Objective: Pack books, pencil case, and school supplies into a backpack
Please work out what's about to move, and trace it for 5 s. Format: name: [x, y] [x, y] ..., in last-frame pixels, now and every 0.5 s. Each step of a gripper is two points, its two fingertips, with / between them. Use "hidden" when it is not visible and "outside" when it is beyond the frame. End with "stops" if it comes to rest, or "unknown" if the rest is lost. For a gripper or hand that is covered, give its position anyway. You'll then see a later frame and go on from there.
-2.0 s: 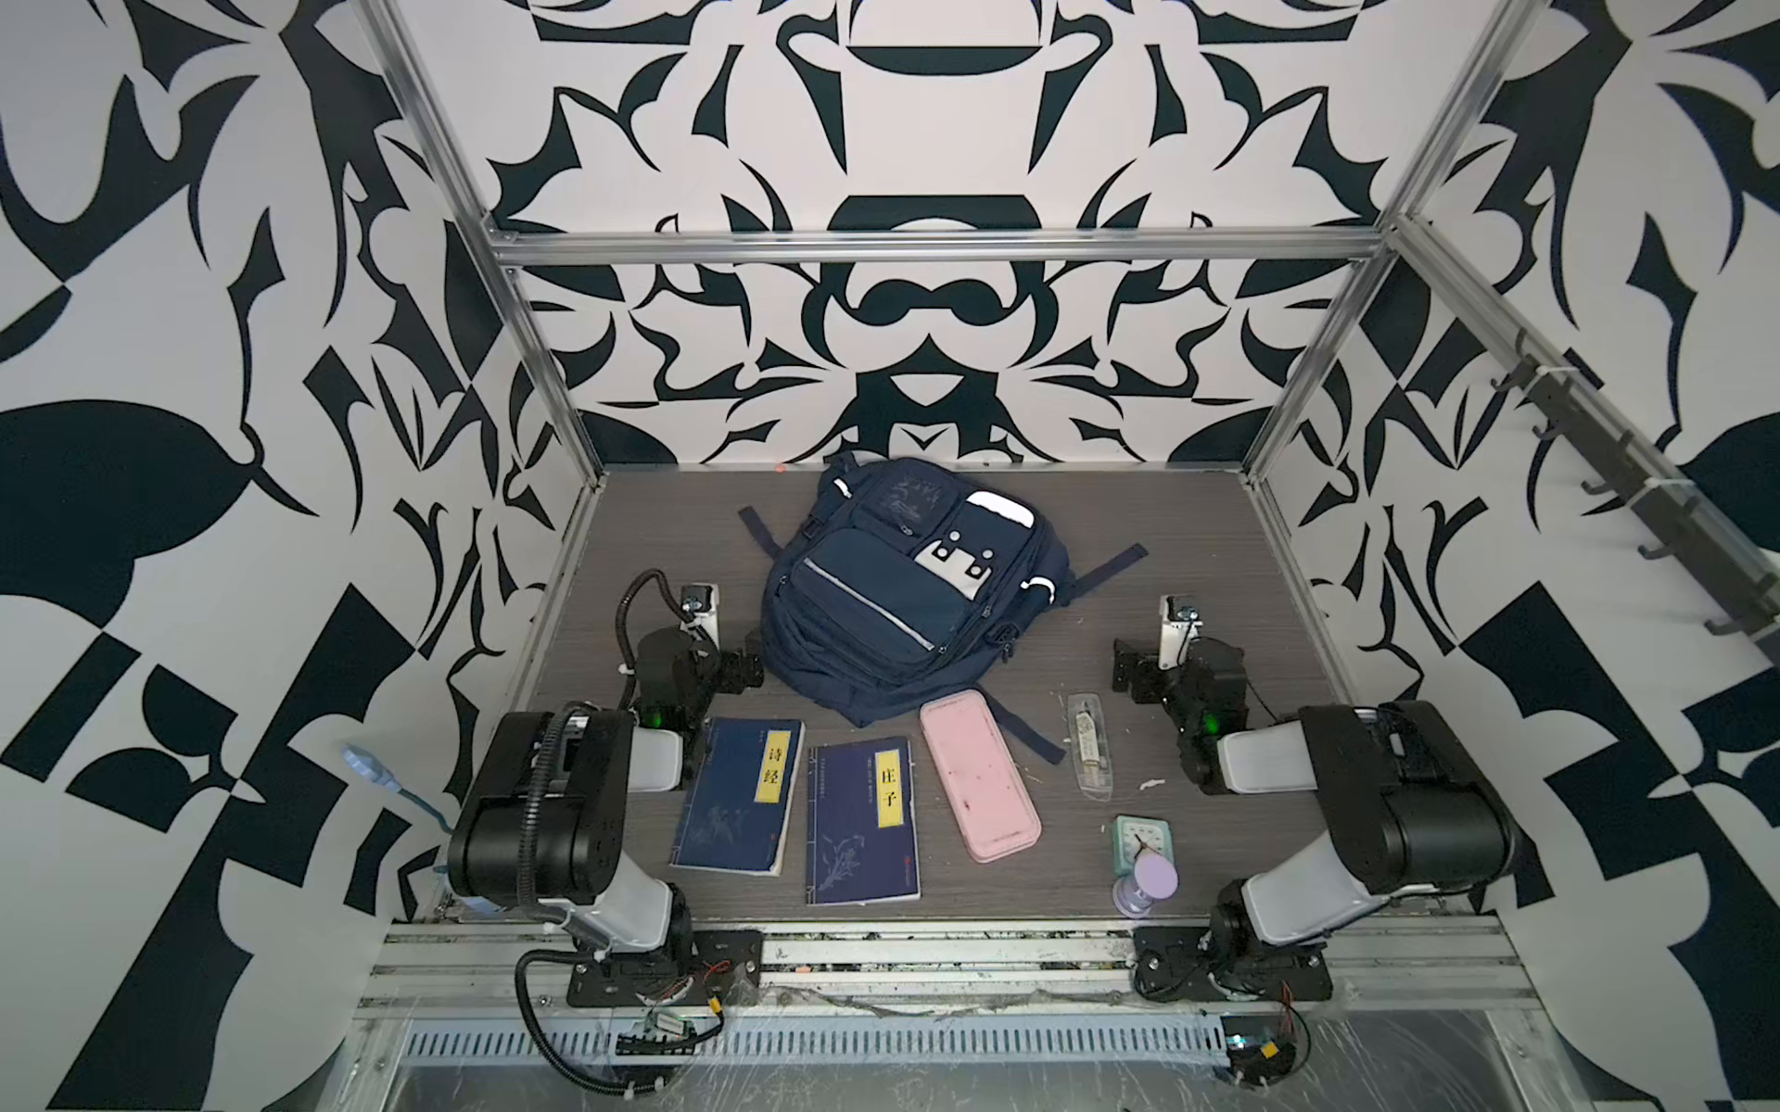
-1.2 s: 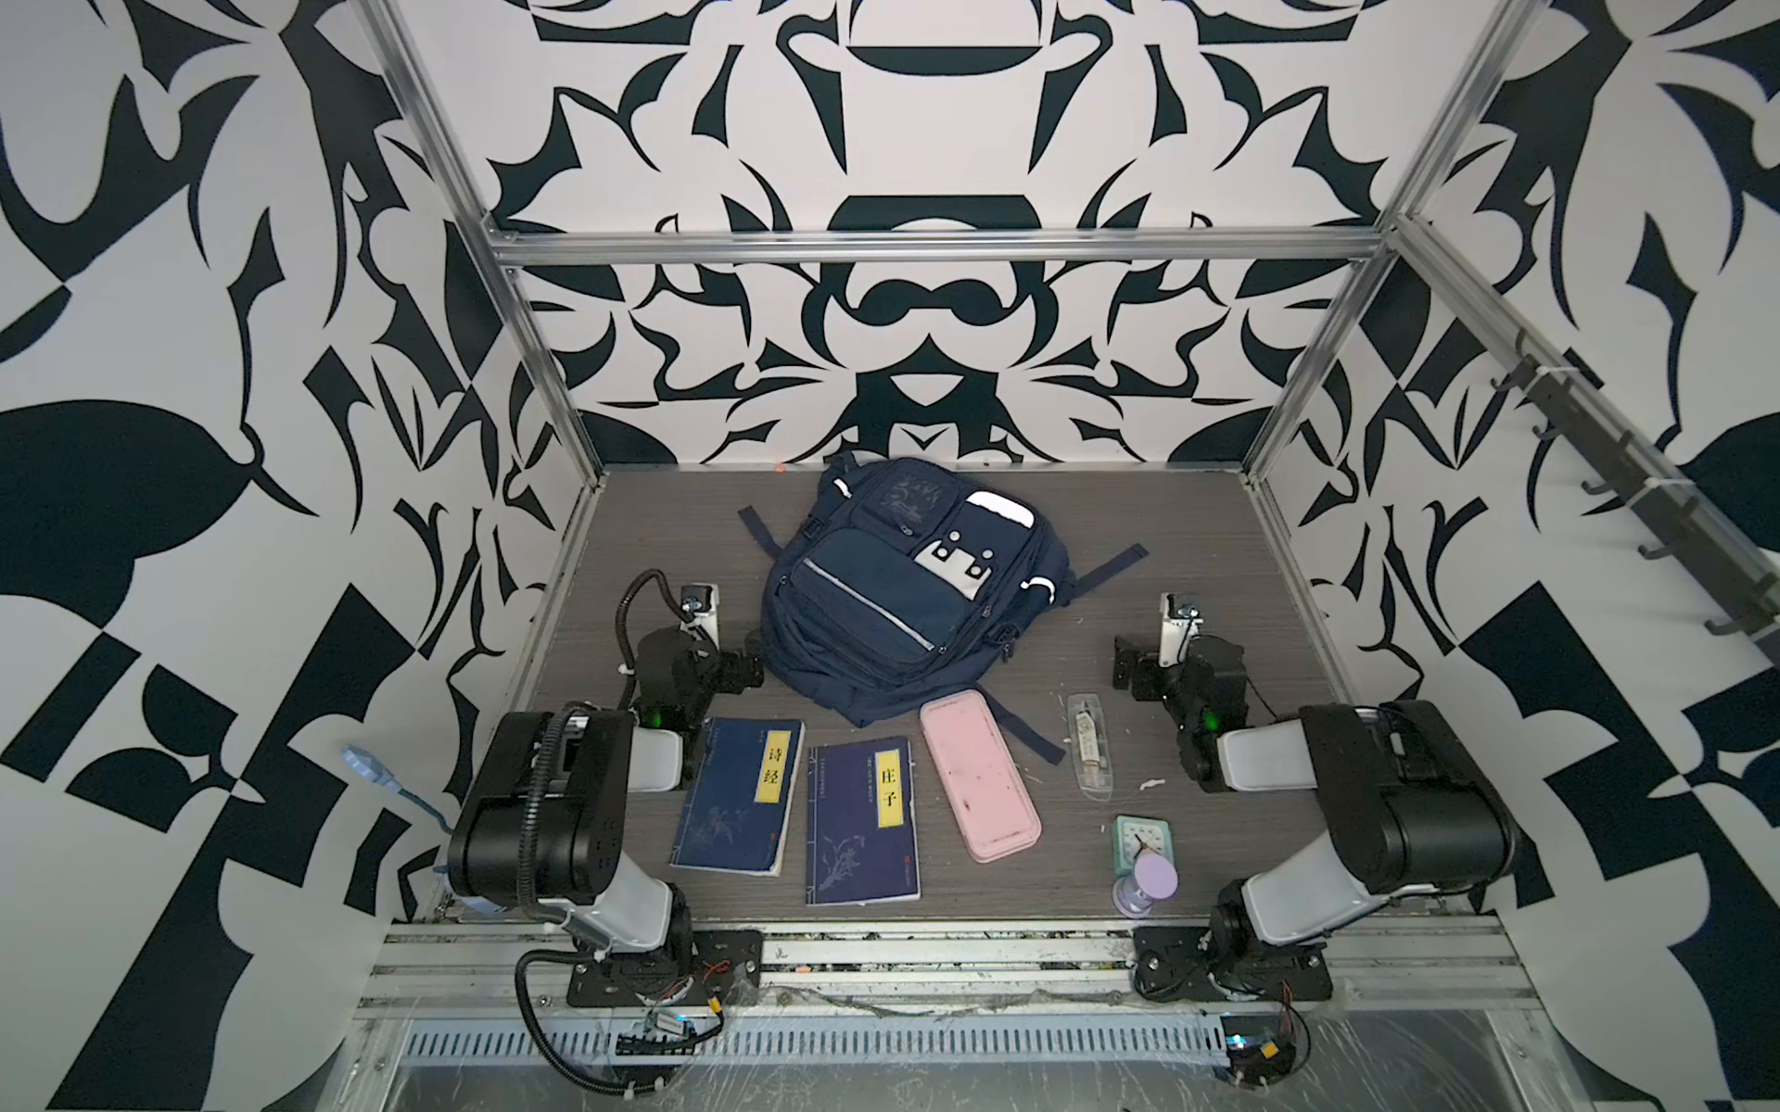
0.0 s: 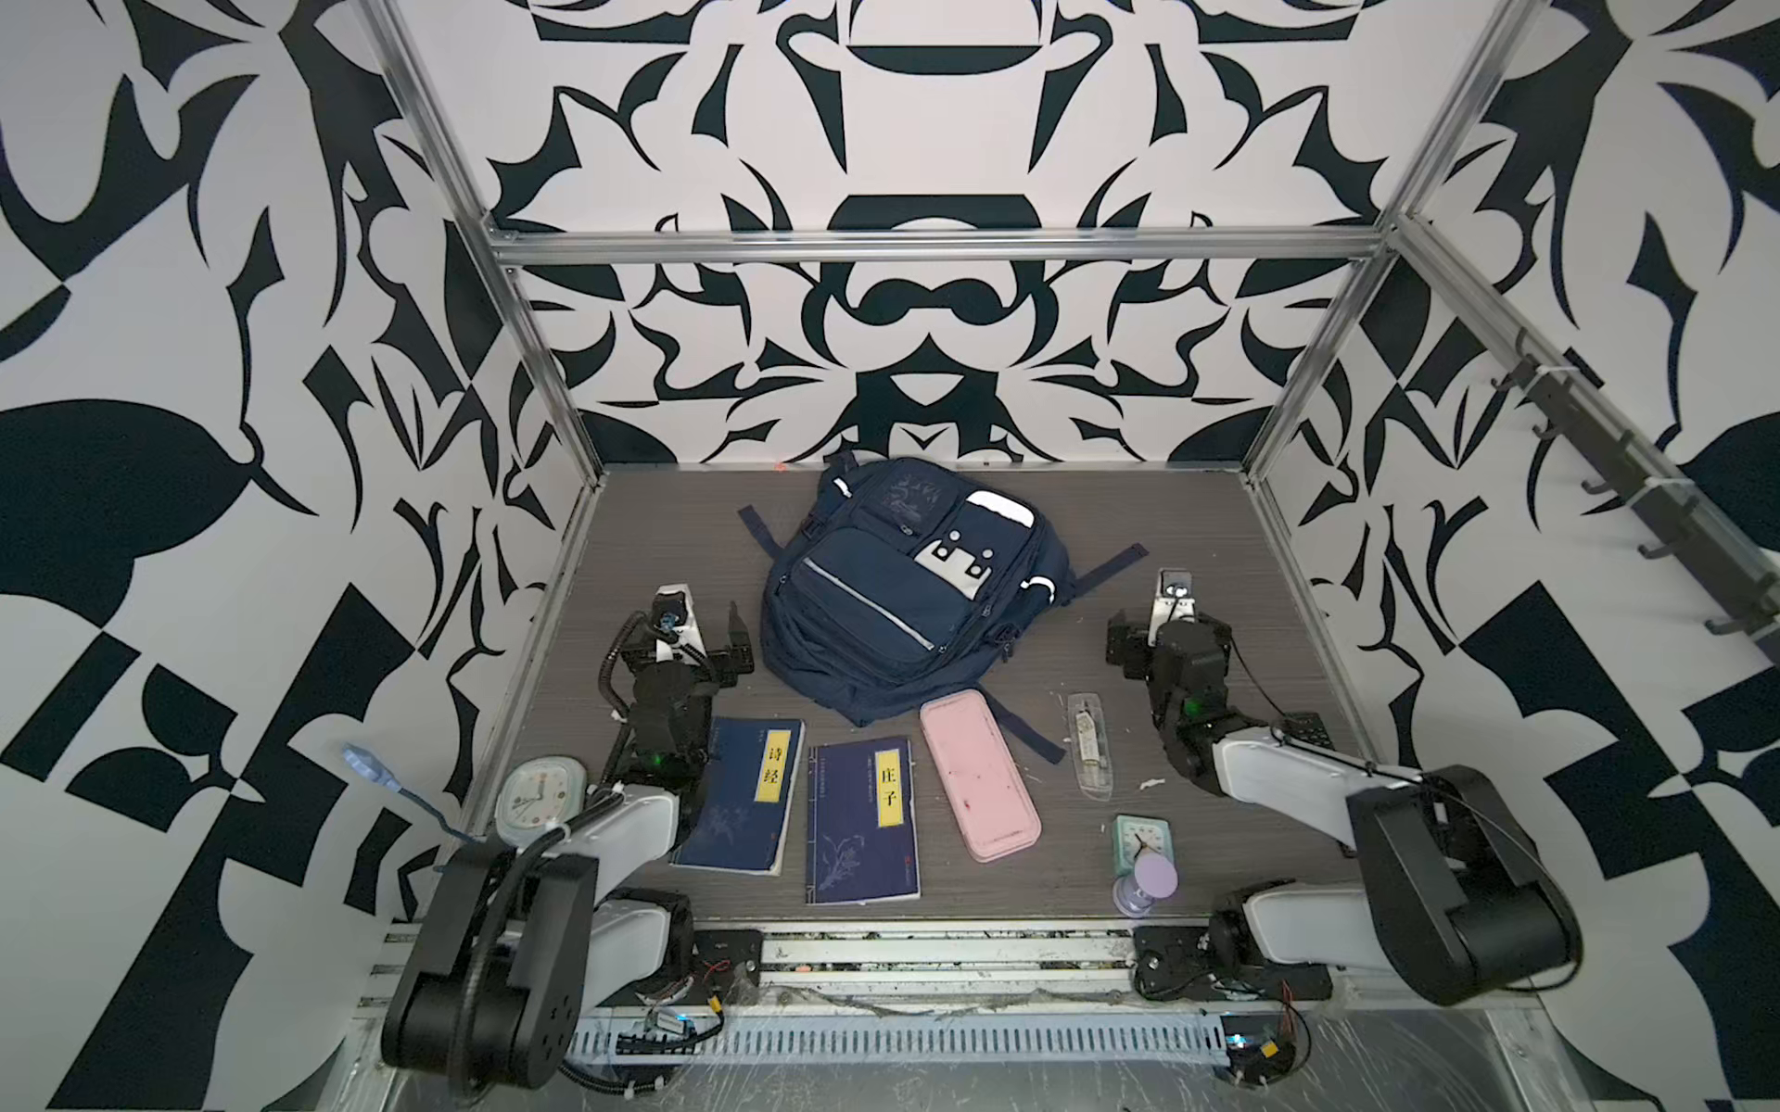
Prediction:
navy blue backpack: [904, 584] [904, 584] [904, 584] [906, 584] [922, 564] stops
left gripper: [667, 603]/[734, 600] [720, 548]/[773, 548] [826, 603]/[859, 634] [833, 622]/[862, 648] [848, 592]/[876, 615] [842, 577]/[867, 599] [831, 568]/[852, 591] [842, 578]/[864, 603] [861, 599]/[881, 623] stops
right gripper: [1115, 612]/[1179, 609] [1087, 587]/[1112, 556] [1004, 667]/[1018, 631] [993, 676]/[1006, 640] [990, 678]/[1004, 642] [990, 677]/[1004, 642] [990, 676]/[1004, 642] [991, 676]/[1005, 643] stops

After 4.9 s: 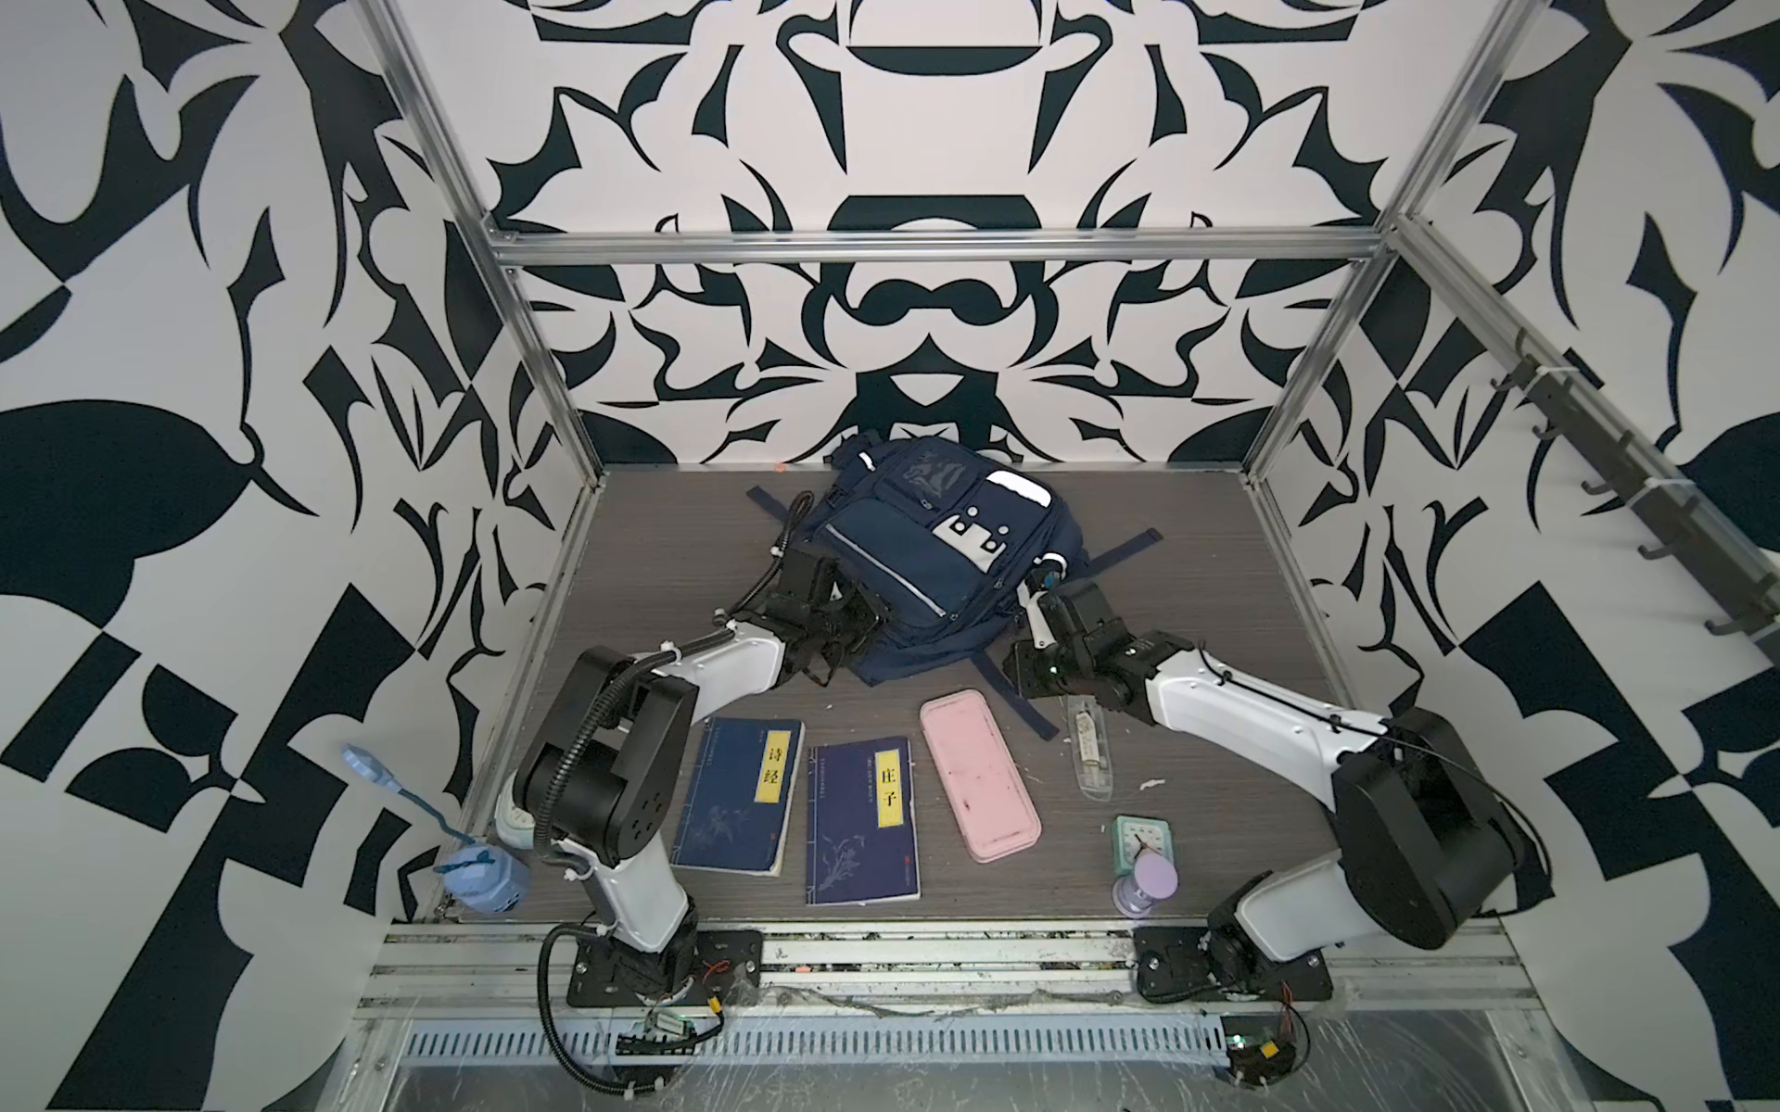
left gripper: [868, 606]/[887, 625] [871, 606]/[887, 623] [871, 613]/[887, 628] [872, 617]/[885, 628] [872, 616]/[883, 625] [869, 598]/[877, 607] [865, 579]/[874, 588] [863, 569]/[871, 577] stops
right gripper: [1004, 681]/[1012, 651] [1004, 681]/[1012, 651] [1004, 681]/[1012, 651] [1004, 681]/[1012, 651] [1005, 681]/[1013, 650] [1011, 679]/[1017, 648] [1010, 658]/[1016, 632] [999, 640]/[1004, 622] [987, 634]/[993, 620] stops

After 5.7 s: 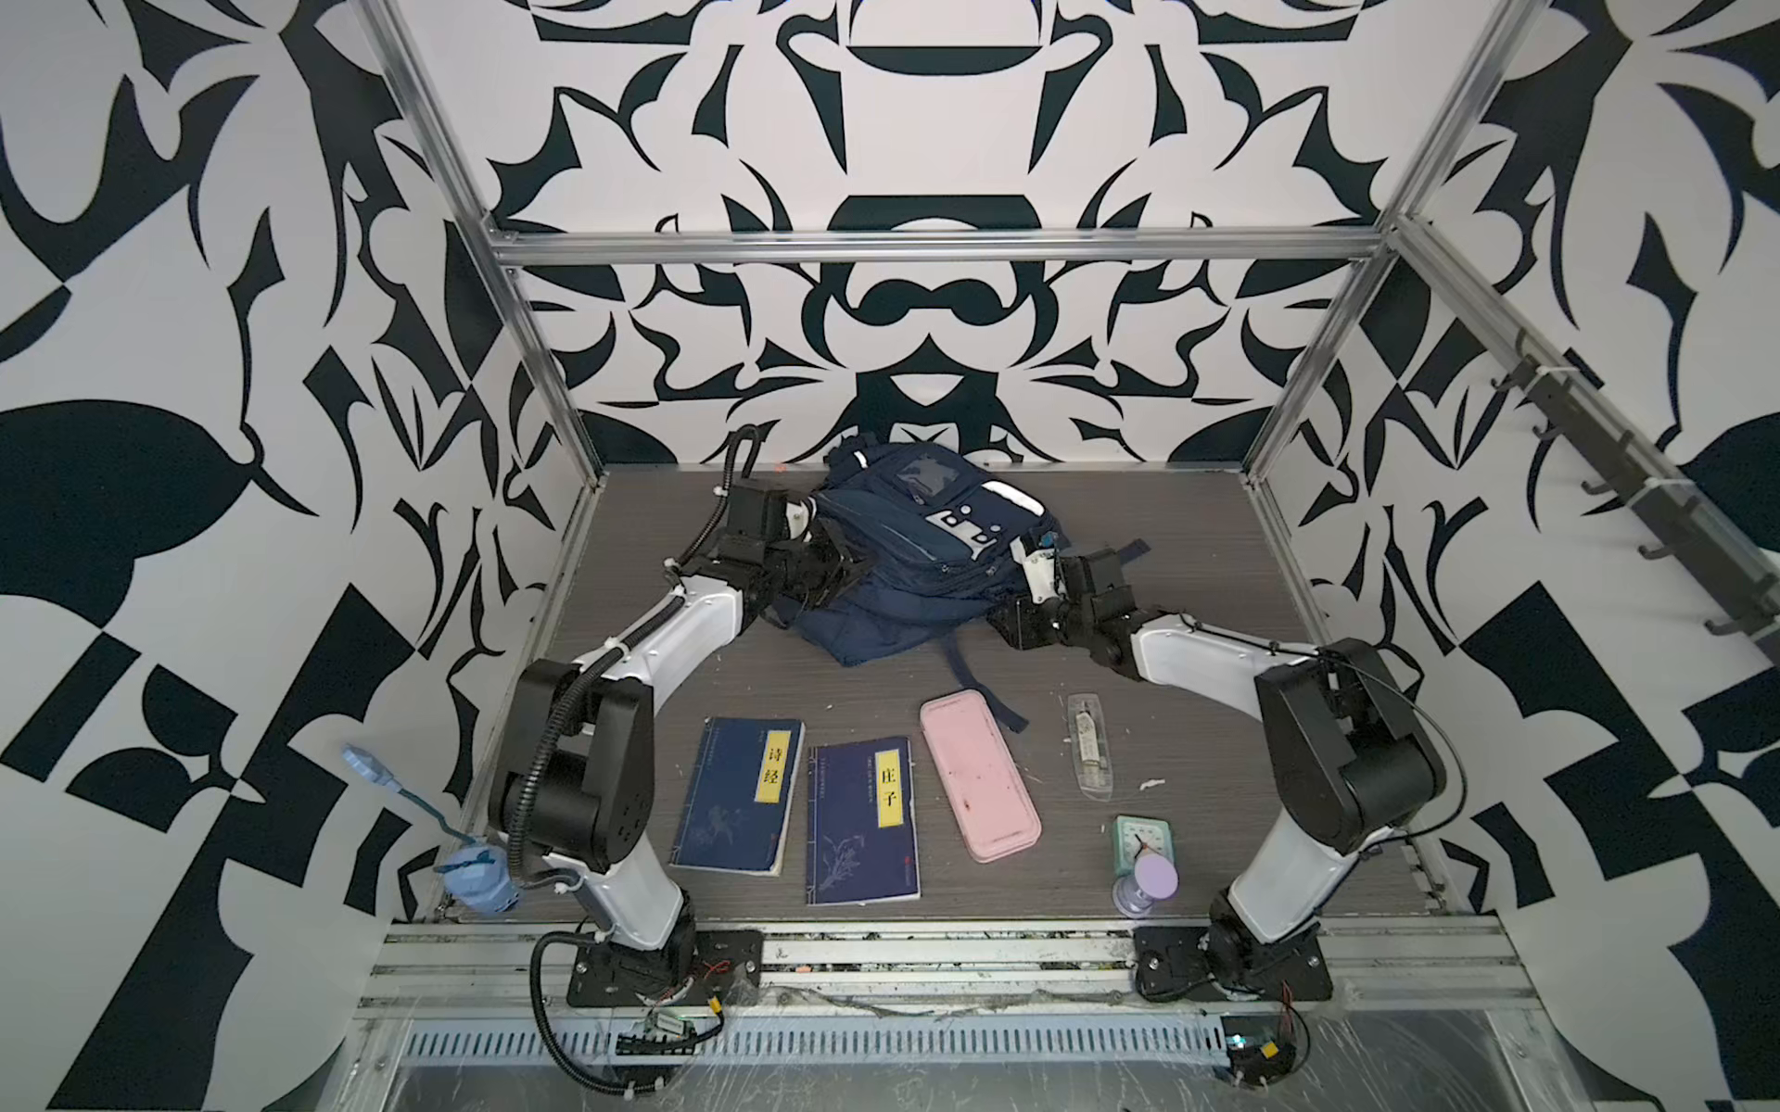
navy blue backpack: [915, 545] [915, 545] [915, 545] [914, 545] [912, 545] [913, 545] [916, 545] [919, 546] [923, 548] [952, 555] [995, 561]
left gripper: [851, 559]/[859, 567] [851, 559]/[859, 567] [851, 559]/[859, 567] [850, 558]/[858, 566] [848, 556]/[857, 564] [850, 553]/[858, 562] [854, 548]/[862, 556] [855, 551]/[864, 559] [859, 558]/[868, 567] [904, 574]/[912, 583] [943, 583]/[951, 592]
right gripper: [987, 623]/[993, 612] [985, 625]/[990, 614] [982, 625]/[987, 614] [980, 625]/[986, 613] [977, 624]/[983, 613] [979, 628]/[985, 617] [975, 635]/[980, 624] [936, 641]/[942, 630] [885, 645]/[891, 634] [947, 653]/[952, 639] [982, 679]/[985, 663]

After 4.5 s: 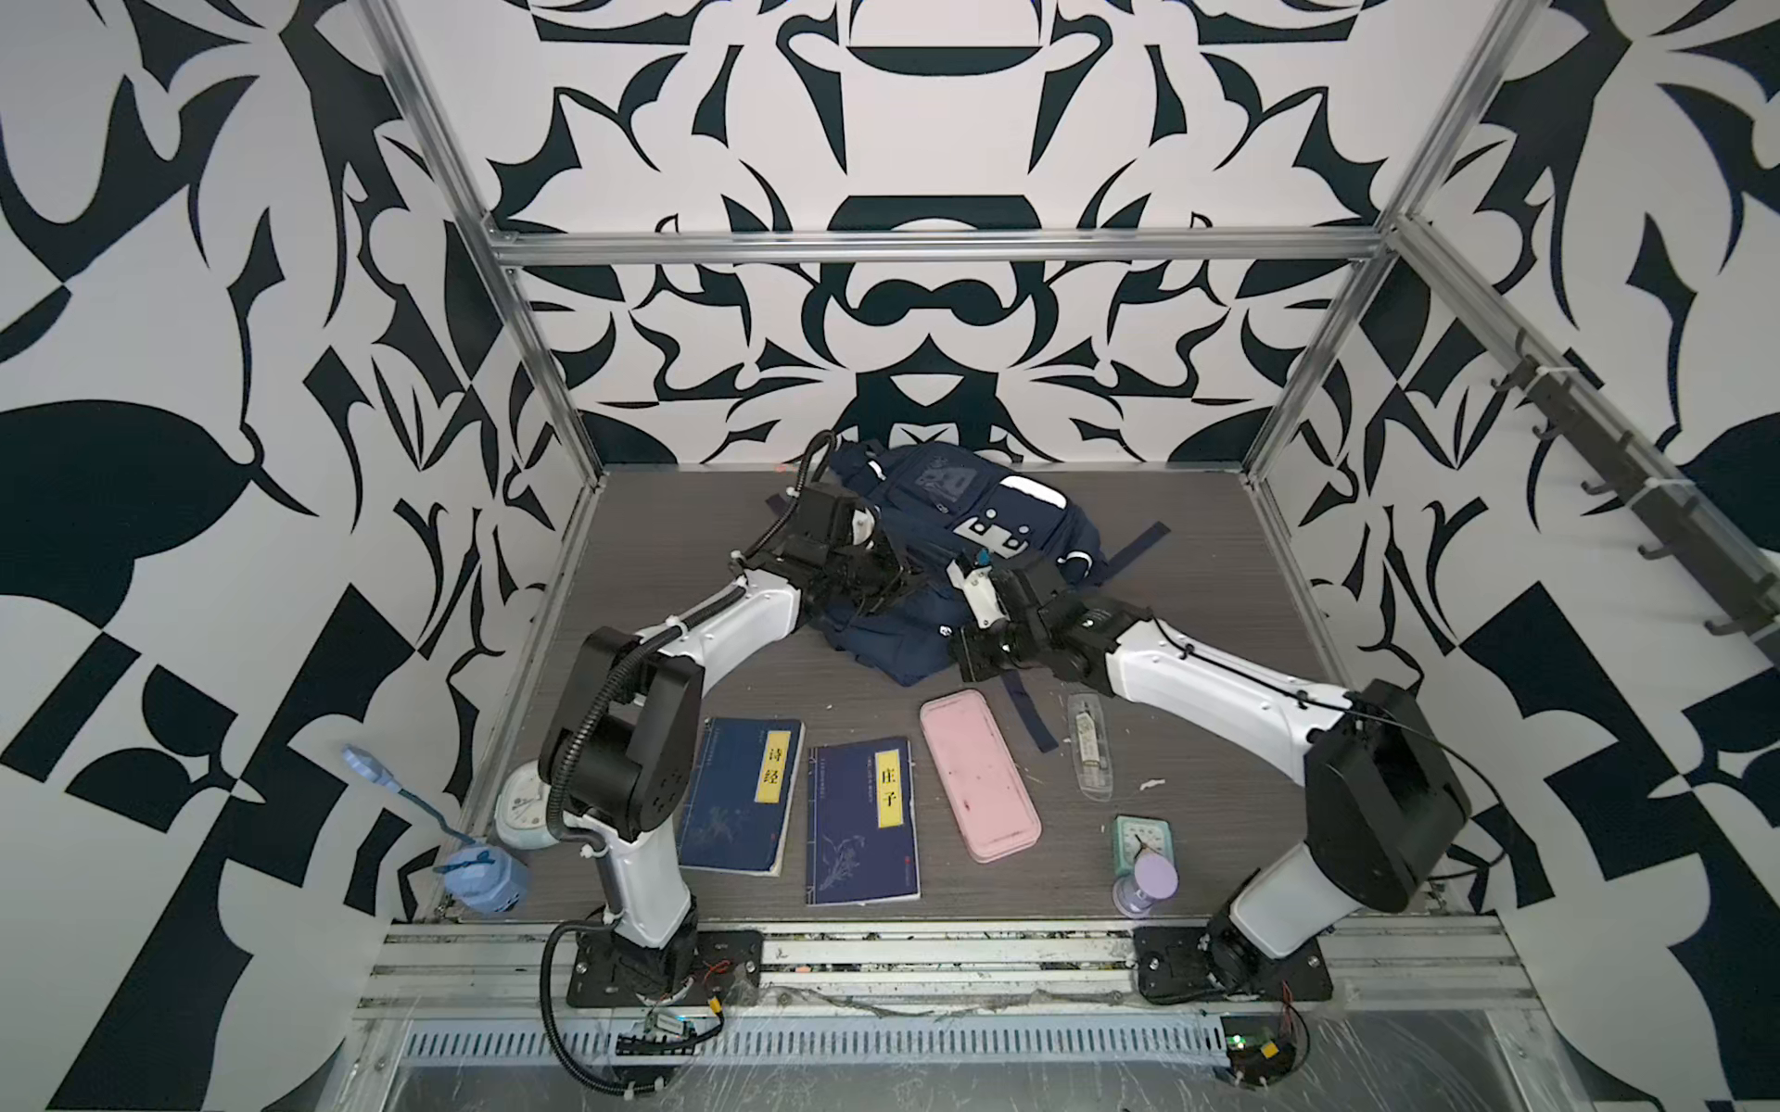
navy blue backpack: [954, 556] [998, 562] [997, 560] [996, 559] [996, 559] [996, 559] [991, 561] [959, 566] [919, 564] stops
left gripper: [907, 575]/[915, 584] [946, 584]/[954, 592] [924, 557]/[928, 569] [903, 530]/[903, 545] [889, 515]/[887, 532] [888, 518]/[885, 535] [878, 530]/[874, 547] [836, 558]/[832, 574] [802, 565]/[802, 579] [808, 565]/[808, 579] [811, 580]/[812, 594]
right gripper: [951, 653]/[957, 639] [985, 681]/[987, 664] [979, 677]/[982, 660] [974, 673]/[977, 656] [971, 670]/[973, 653] [971, 670]/[973, 653] [967, 670]/[970, 653] [942, 673]/[945, 657] [895, 676]/[898, 662] [857, 665]/[860, 651] [875, 646]/[880, 632]

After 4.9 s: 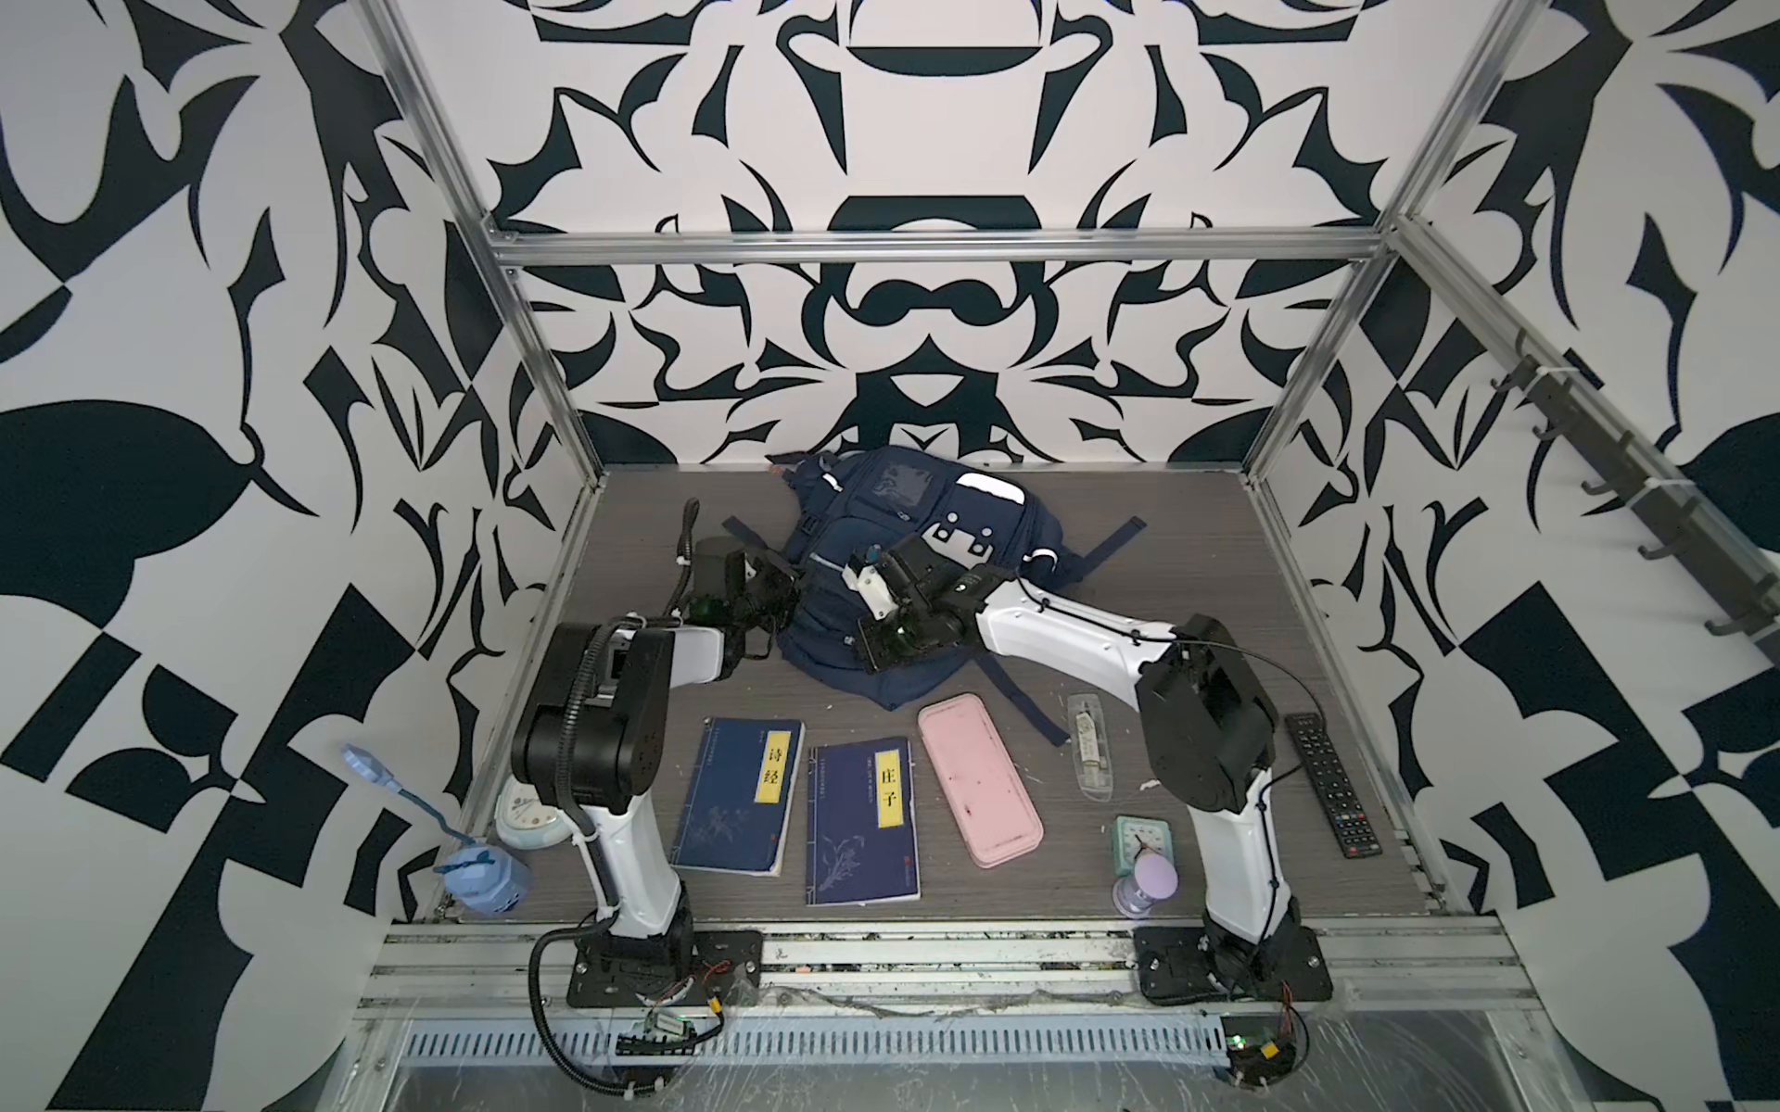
navy blue backpack: [915, 567] [936, 548] [948, 550] [962, 556] [976, 565] [979, 567] [979, 567] [958, 572] [933, 567] [907, 561] [899, 558]
left gripper: [798, 584]/[798, 598] [841, 572]/[844, 586] [852, 571]/[857, 583] [867, 555]/[869, 567] [886, 526]/[882, 542] [905, 530]/[895, 547] [912, 541]/[898, 558] [873, 558]/[865, 577] [851, 558]/[845, 576] [830, 557]/[826, 574] [828, 541]/[826, 557]
right gripper: [857, 651]/[862, 637] [912, 637]/[918, 623] [890, 637]/[895, 623] [903, 642]/[908, 628] [948, 651]/[953, 637] [957, 658]/[962, 645] [957, 659]/[962, 645] [949, 659]/[954, 645] [910, 660]/[915, 646] [868, 661]/[873, 647] [878, 655]/[883, 641]

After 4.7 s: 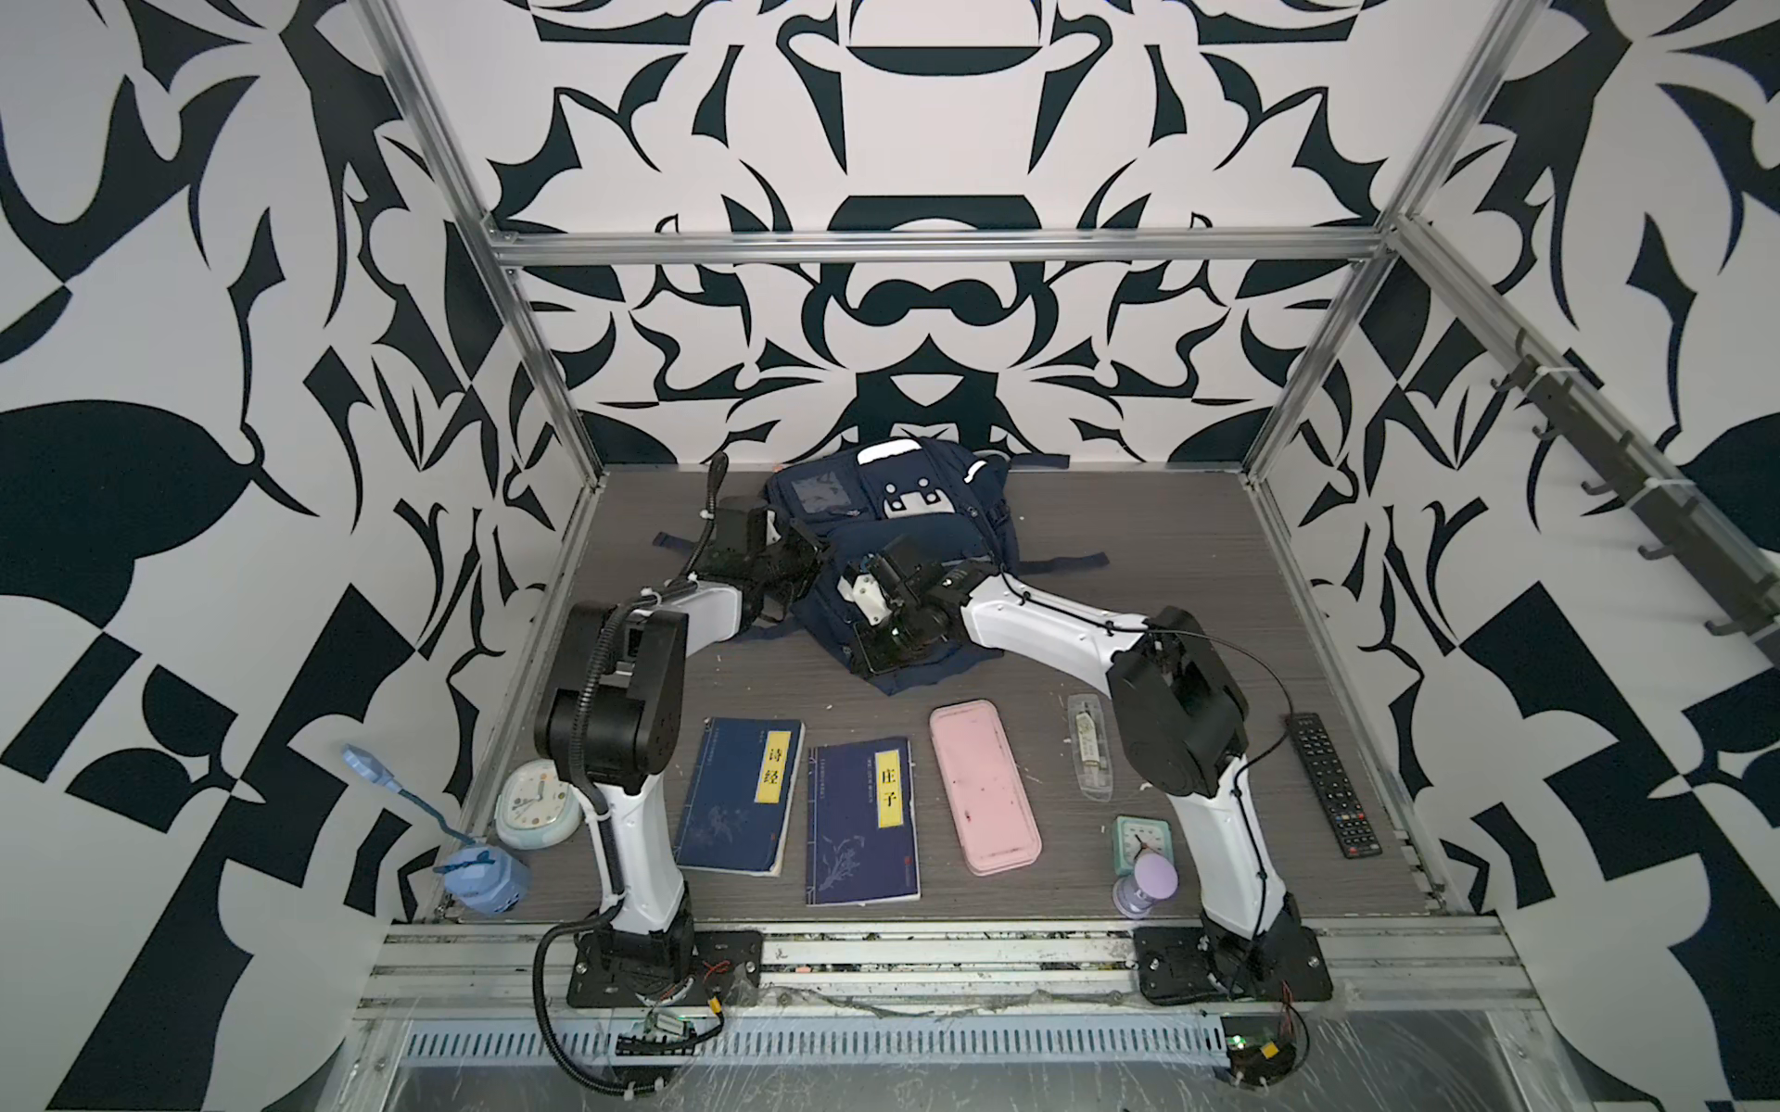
left gripper: [820, 556]/[818, 573] [834, 528]/[833, 543] [841, 523]/[839, 537] [835, 547]/[830, 563] [827, 555]/[823, 570] [818, 562]/[815, 575] [813, 562]/[810, 575] [810, 562]/[807, 575] [783, 579]/[780, 593] [781, 571]/[779, 586] [787, 555]/[787, 571]
right gripper: [848, 662]/[854, 648] [904, 649]/[909, 636] [946, 642]/[951, 628] [956, 645]/[961, 631] [924, 657]/[929, 643] [894, 670]/[900, 656] [852, 662]/[858, 648] [825, 646]/[831, 632] [818, 622]/[824, 608] [845, 624]/[851, 610] [879, 633]/[885, 619]

